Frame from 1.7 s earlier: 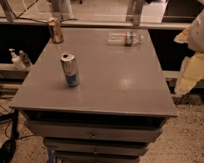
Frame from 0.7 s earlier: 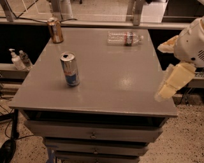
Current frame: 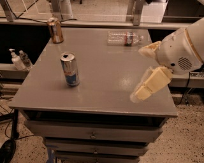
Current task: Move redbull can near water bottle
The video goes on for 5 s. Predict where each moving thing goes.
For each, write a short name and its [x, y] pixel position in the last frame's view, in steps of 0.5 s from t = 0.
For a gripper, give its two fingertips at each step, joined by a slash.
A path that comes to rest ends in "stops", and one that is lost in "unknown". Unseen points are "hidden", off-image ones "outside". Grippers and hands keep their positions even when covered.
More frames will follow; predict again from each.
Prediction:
blue and silver Red Bull can: [70, 69] [70, 69] [70, 69] [70, 69] [70, 69] [70, 69] [70, 69] [70, 69] [69, 70] [74, 69] [89, 62]
robot gripper with yellow fingers: [133, 99]/[140, 51] [136, 100]/[143, 53] [126, 101]/[136, 57] [109, 101]/[123, 63] [95, 97]/[111, 62] [81, 91]/[100, 57] [68, 86]/[89, 53] [57, 86]/[79, 57] [55, 79]/[68, 62] [63, 74]/[72, 62] [80, 67]/[88, 56]

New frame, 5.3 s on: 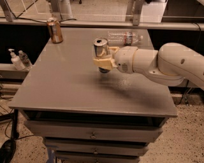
blue and silver Red Bull can: [103, 55] [111, 49] [120, 42] [140, 31] [146, 25] [148, 23] [149, 26] [148, 30] [146, 32] [146, 34] [147, 36]
robot gripper with yellow fingers: [94, 61]/[101, 49] [103, 54]/[110, 43] [111, 47]/[119, 36] [130, 37]/[138, 26] [136, 30]/[145, 21] [139, 27]/[147, 19] [140, 31]/[149, 23] [139, 33]/[148, 26] [137, 34]/[146, 28] [138, 36]/[146, 31] [138, 38]/[146, 33]

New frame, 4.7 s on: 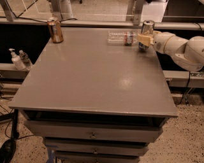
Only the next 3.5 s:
robot gripper with yellow fingers: [138, 37]/[146, 32] [138, 39]/[146, 33] [138, 40]/[147, 35] [135, 43]/[149, 35] [135, 44]/[157, 34] [141, 43]/[167, 31] [150, 41]/[178, 24] [156, 39]/[185, 21]

